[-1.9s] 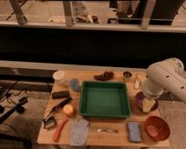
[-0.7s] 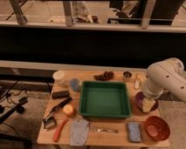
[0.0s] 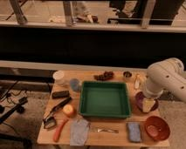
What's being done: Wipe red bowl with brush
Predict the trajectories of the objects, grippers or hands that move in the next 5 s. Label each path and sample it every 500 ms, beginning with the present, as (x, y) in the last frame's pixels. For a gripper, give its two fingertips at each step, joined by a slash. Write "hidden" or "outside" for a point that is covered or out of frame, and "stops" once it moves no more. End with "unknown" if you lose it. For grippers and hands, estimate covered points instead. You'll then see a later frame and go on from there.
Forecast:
robot's right gripper: (145, 109)/(140, 88) (145, 109)/(139, 88) (140, 110)/(134, 88) (133, 111)/(124, 90) (117, 113)/(105, 92) (115, 113)/(103, 93) (111, 114)/(97, 93) (88, 113)/(72, 93) (74, 110)/(57, 93) (75, 111)/(59, 93) (71, 110)/(56, 92)

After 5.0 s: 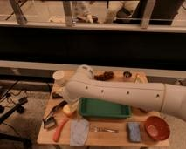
robot's right gripper: (71, 110)/(56, 92) (67, 108)/(53, 91) (65, 107)/(50, 91) (65, 107)/(50, 91) (58, 109)/(43, 93) (55, 108)/(41, 93) (54, 109)/(40, 95) (54, 110)/(41, 96) (55, 111)/(42, 96) (55, 111)/(43, 97) (56, 112)/(44, 98)

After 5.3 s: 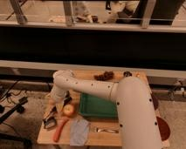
black-handled dish brush: (56, 112) (56, 112) (56, 112) (55, 112) (55, 111) (54, 110) (53, 108) (52, 103) (59, 97) (75, 93) (84, 92)
robot's right gripper: (57, 112)/(44, 99) (57, 112)/(44, 99) (58, 112)/(45, 100) (56, 112)/(46, 103) (55, 112)/(47, 105) (52, 109)/(50, 108) (50, 106)/(49, 105) (48, 101)/(47, 99) (56, 93)/(54, 91) (77, 89)/(76, 87) (84, 89)/(83, 87)

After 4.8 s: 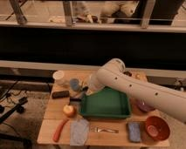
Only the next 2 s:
black-handled dish brush: (85, 92) (85, 92) (91, 94) (112, 99) (131, 105)
robot's right gripper: (85, 89)/(84, 87) (84, 89)/(83, 87) (91, 89)/(90, 87) (113, 95)/(112, 92) (137, 102)/(137, 99)

